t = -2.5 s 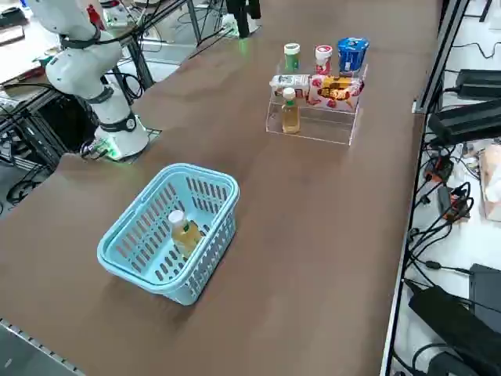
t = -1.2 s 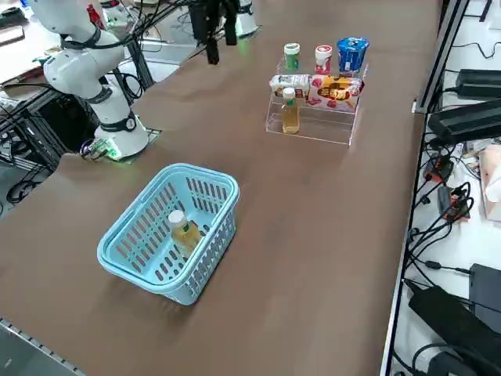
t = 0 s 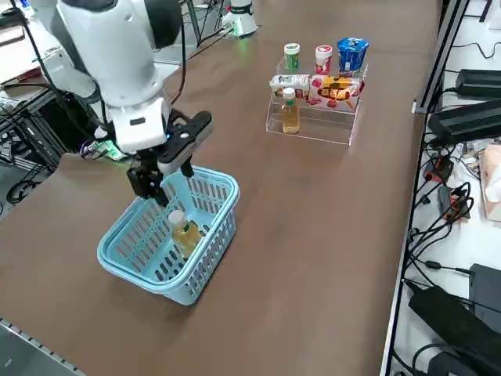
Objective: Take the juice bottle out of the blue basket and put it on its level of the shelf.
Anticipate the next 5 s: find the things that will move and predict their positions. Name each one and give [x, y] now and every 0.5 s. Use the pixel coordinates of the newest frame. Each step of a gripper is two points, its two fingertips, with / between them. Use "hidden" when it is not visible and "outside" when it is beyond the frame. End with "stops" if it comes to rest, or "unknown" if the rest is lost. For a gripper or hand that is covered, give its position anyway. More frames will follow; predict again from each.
juice bottle with white cap: [185, 233] [185, 233] [185, 233] [185, 233] [185, 233] [185, 233] [185, 233] [185, 234] [184, 234] [184, 234] [181, 222]
gripper: [162, 204]/[189, 176] [162, 225]/[185, 197] [168, 230]/[190, 203] [170, 234]/[191, 207] [173, 236]/[192, 212] [177, 236]/[191, 218] [177, 236]/[191, 218] [176, 236]/[190, 217] [176, 235]/[188, 219] [176, 235]/[187, 220] [173, 230]/[183, 213]

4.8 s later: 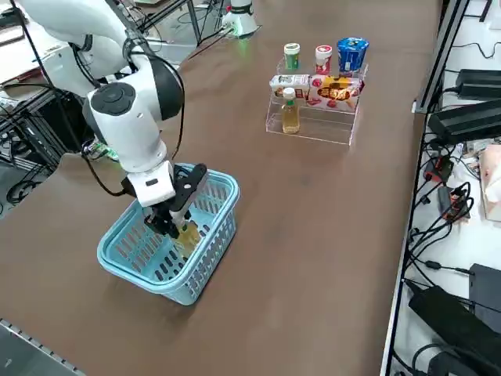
juice bottle with white cap: [184, 234] [178, 210] [195, 177] [235, 134] [268, 111] [292, 108] [301, 107] [311, 105] [319, 104] [323, 103] [324, 105]
gripper: [175, 234]/[185, 218] [168, 217]/[178, 200] [176, 164]/[186, 146] [228, 113]/[235, 99] [274, 93]/[277, 82] [299, 98]/[294, 89] [316, 95]/[304, 88] [323, 95]/[308, 92] [328, 91]/[313, 89] [333, 91]/[318, 90] [332, 95]/[317, 95]

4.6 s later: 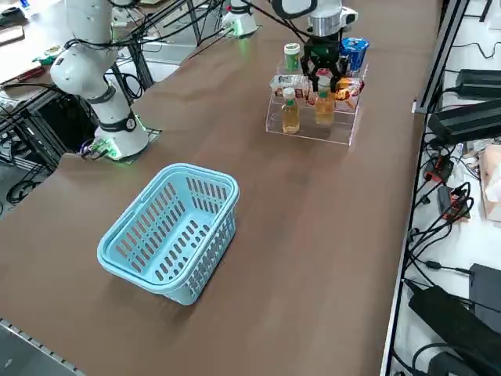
juice bottle with white cap: [324, 103] [324, 105] [324, 108] [323, 111] [322, 112] [321, 114] stops
gripper: [333, 92]/[318, 91] [333, 96]/[317, 96] [332, 97]/[317, 98] [332, 99]/[316, 99] [331, 100]/[316, 100] [329, 105]/[314, 104] [332, 104]/[312, 103] [338, 95]/[311, 92] [338, 73]/[310, 65] [332, 61]/[308, 49] [307, 61]/[298, 43]

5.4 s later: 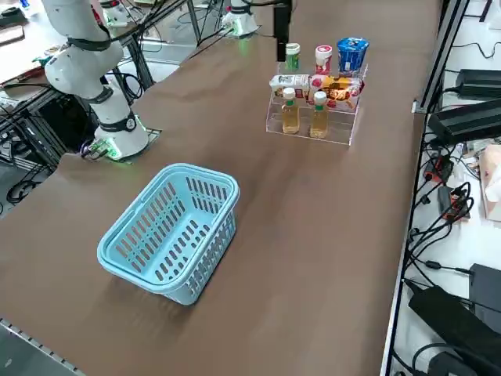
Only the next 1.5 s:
gripper: [279, 62]/[283, 44] [246, 69]/[261, 51] [239, 57]/[255, 40] [241, 52]/[257, 35]

